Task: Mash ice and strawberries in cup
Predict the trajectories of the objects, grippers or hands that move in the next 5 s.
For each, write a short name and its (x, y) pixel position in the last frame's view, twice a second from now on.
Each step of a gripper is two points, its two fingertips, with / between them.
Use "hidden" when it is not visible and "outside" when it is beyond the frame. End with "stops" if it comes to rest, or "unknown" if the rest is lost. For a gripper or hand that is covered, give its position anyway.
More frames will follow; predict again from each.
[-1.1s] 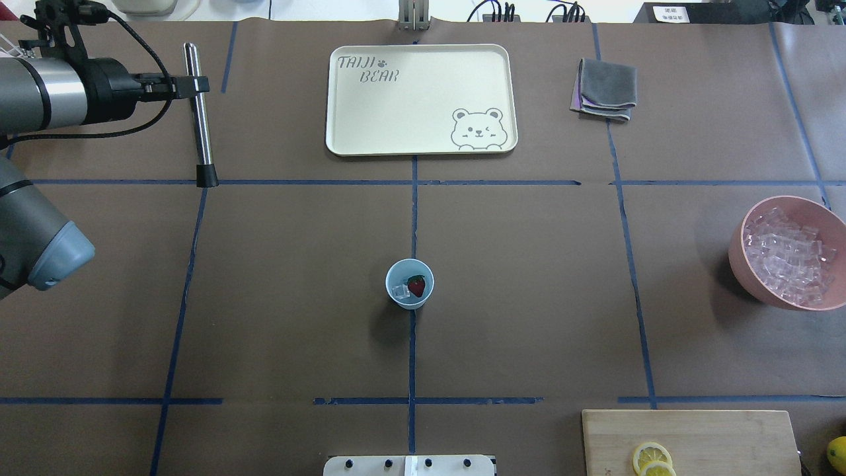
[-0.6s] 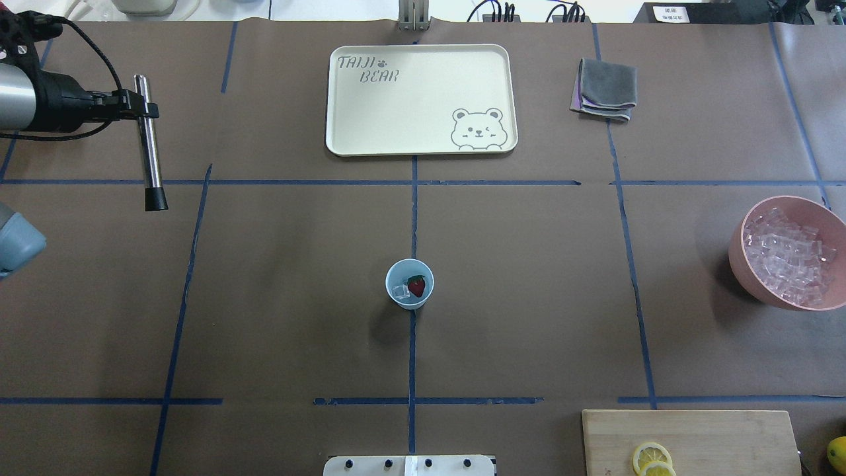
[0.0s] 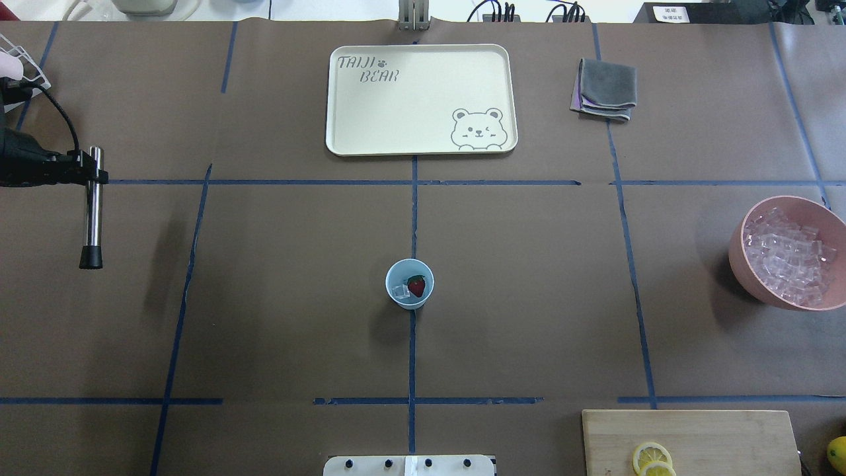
steel muddler with black tip: (94, 208) (36, 215) (1, 222) (1, 224) (0, 225) (0, 225) hidden hidden hidden (4, 238) (4, 238)
robot's left gripper: (94, 180)/(107, 178) (39, 186)/(53, 187) (4, 206)/(18, 206) outside/(12, 217) outside/(7, 224) outside/(6, 226) outside/(2, 228) outside/(2, 229) outside/(3, 230) outside/(10, 231) outside/(19, 229)

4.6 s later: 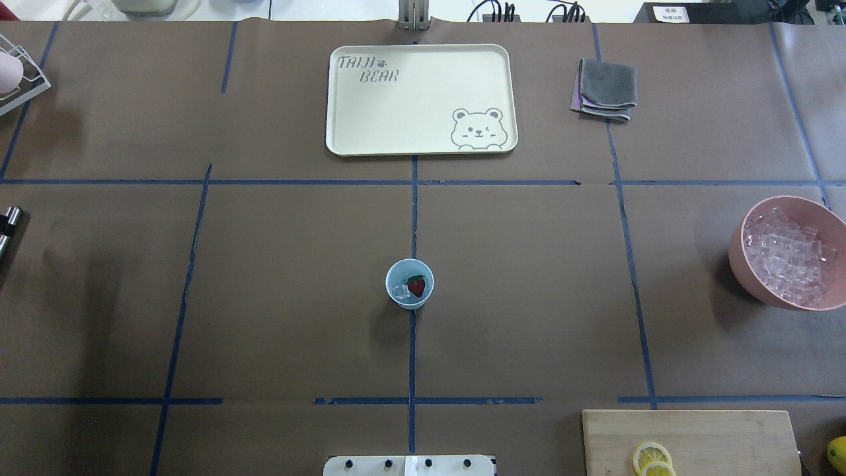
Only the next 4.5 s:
robot's left gripper: outside/(12, 231) outside/(19, 229) outside outside outside outside stops

